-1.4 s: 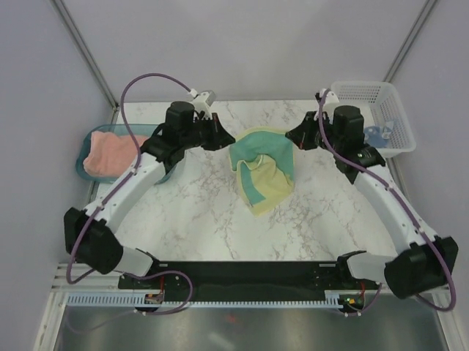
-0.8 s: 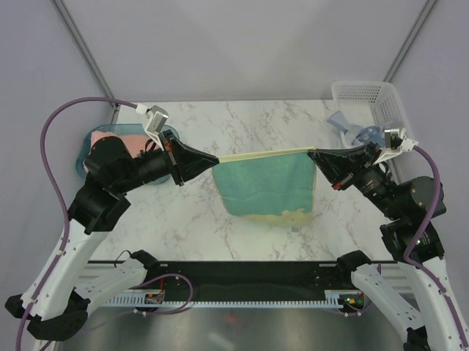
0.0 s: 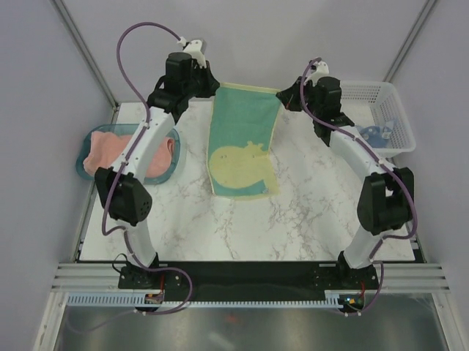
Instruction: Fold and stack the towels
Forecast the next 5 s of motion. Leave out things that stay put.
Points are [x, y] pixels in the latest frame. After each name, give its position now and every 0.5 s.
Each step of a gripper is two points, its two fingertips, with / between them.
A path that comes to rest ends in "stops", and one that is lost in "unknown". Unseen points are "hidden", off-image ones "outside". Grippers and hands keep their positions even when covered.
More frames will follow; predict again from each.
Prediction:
teal and yellow towel: [242, 142] [242, 146] [242, 150] [243, 156] [242, 160] [241, 161] [241, 163] [241, 165] stops
robot's left gripper: [218, 84]/[218, 84] [221, 83]/[221, 83] [219, 101]/[219, 101] [217, 132]/[217, 132] [214, 139]/[214, 139] [213, 153]/[213, 153] [202, 157]/[212, 159] [203, 157]/[216, 160] [210, 171]/[222, 172] [215, 177]/[227, 175] [219, 133]/[225, 133]
robot's right gripper: [279, 94]/[279, 94] [276, 82]/[276, 82] [274, 108]/[274, 108] [268, 135]/[268, 135] [268, 158]/[268, 158] [265, 171]/[265, 171] [263, 182]/[265, 181] [263, 185]/[270, 184] [263, 187]/[265, 187] [280, 186]/[283, 186] [266, 146]/[266, 146]

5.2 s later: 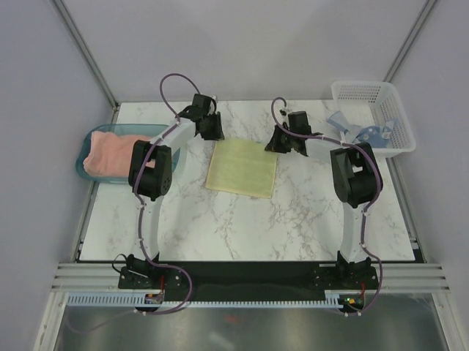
teal and yellow towel: [243, 167] [245, 166] [247, 165] [247, 165] [247, 165] [248, 164] [252, 162] stops
robot's left gripper: [219, 139]/[224, 138] [219, 137]/[224, 136] [218, 138]/[224, 137] [218, 145]/[226, 143] [217, 123]/[228, 125] [223, 135]/[232, 137] [222, 132]/[229, 133] [225, 132]/[232, 133] [231, 135]/[231, 135] [233, 132]/[233, 132] [231, 130]/[231, 130]
robot's right gripper: [267, 149]/[267, 149] [272, 147]/[272, 147] [277, 142]/[277, 142] [278, 142]/[280, 142] [277, 132]/[283, 131] [277, 144]/[282, 144] [284, 144]/[284, 144] [283, 143]/[283, 143] [282, 143]/[282, 143] [282, 140]/[282, 140] [283, 144]/[283, 144]

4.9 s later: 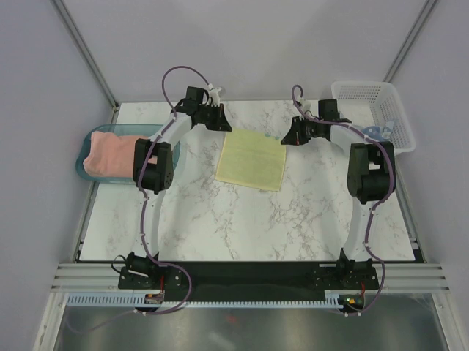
teal and yellow towel: [251, 159] [251, 164] [251, 168] [250, 171] stops
robot's left gripper: [232, 130]/[232, 130] [229, 137]/[229, 137] [225, 146]/[225, 146] [224, 162]/[224, 162] [217, 163]/[223, 165] [217, 159]/[223, 161] [211, 174]/[222, 174] [220, 177]/[220, 177] [207, 177]/[217, 176] [212, 179]/[224, 177] [215, 179]/[226, 177]
robot's right gripper: [282, 142]/[282, 142] [283, 146]/[283, 146] [278, 160]/[278, 160] [276, 174]/[276, 174] [276, 185]/[280, 184] [274, 174]/[277, 174] [275, 176]/[279, 177] [276, 175]/[280, 176] [278, 182]/[282, 183] [281, 180]/[285, 182] [279, 194]/[282, 197]

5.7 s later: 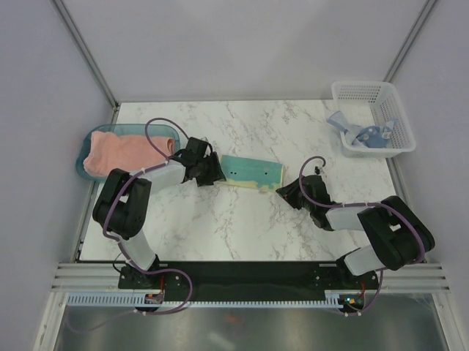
robot's left gripper: [214, 183]/[225, 179] [219, 179]/[222, 178] [218, 178]/[218, 178] [217, 178]/[217, 178] [212, 172]/[220, 168] [219, 154]/[228, 152] [227, 159]/[234, 157] [218, 152]/[231, 150] [214, 170]/[227, 169] [218, 166]/[230, 166] [225, 167]/[234, 167]
robot's right gripper: [277, 190]/[280, 193] [276, 191]/[278, 194] [279, 191]/[281, 193] [263, 179]/[264, 180] [264, 182]/[266, 183] [270, 174]/[272, 175] [272, 171]/[275, 172] [273, 167]/[277, 168] [270, 184]/[274, 186] [274, 185]/[277, 187] [275, 185]/[278, 186]

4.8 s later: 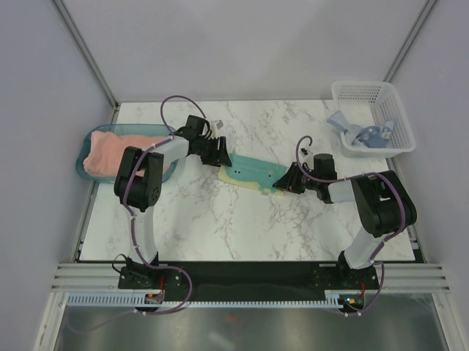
teal and yellow towel: [254, 173] [256, 174] [249, 172] [224, 161] [181, 151] [146, 153] [137, 155] stops
robot's left gripper: [222, 166]/[231, 166] [228, 168]/[237, 169] [224, 165]/[224, 165] [200, 149]/[200, 149] [152, 144]/[152, 144] [117, 148]/[117, 148] [106, 150]/[116, 150] [103, 134]/[128, 130] [213, 142]/[236, 147] [214, 157]/[233, 166] [219, 166]/[237, 175]
robot's right gripper: [274, 186]/[277, 187] [275, 182]/[278, 183] [282, 158]/[290, 161] [284, 159]/[293, 163] [285, 159]/[295, 162] [283, 161]/[292, 164] [281, 162]/[290, 165] [283, 159]/[294, 163] [311, 111]/[327, 117] [354, 118]/[368, 125] [350, 132]/[361, 138]

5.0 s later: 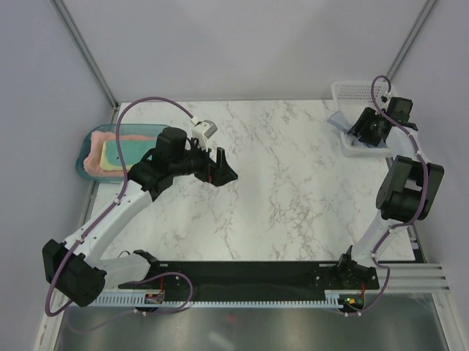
blue towel: [363, 133] [363, 131] [365, 72] [280, 187] [260, 212] [258, 211] [256, 210] [255, 209] [258, 209] [266, 214] [268, 215]
robot's left gripper: [219, 167]/[237, 175] [219, 167]/[236, 175] [215, 164]/[232, 173] [208, 164]/[226, 171] [202, 170]/[223, 170] [216, 178]/[233, 177] [197, 182]/[216, 180] [186, 178]/[205, 176] [187, 168]/[208, 165] [208, 187]/[226, 186] [217, 198]/[234, 195]
robot's right gripper: [349, 133]/[360, 139] [358, 121]/[358, 121] [377, 43]/[377, 43] [263, 170]/[263, 170] [247, 172]/[256, 174] [254, 172]/[261, 172] [230, 172]/[237, 169] [230, 178]/[233, 176] [259, 166]/[259, 166] [292, 218]/[292, 218] [288, 193]/[299, 194]

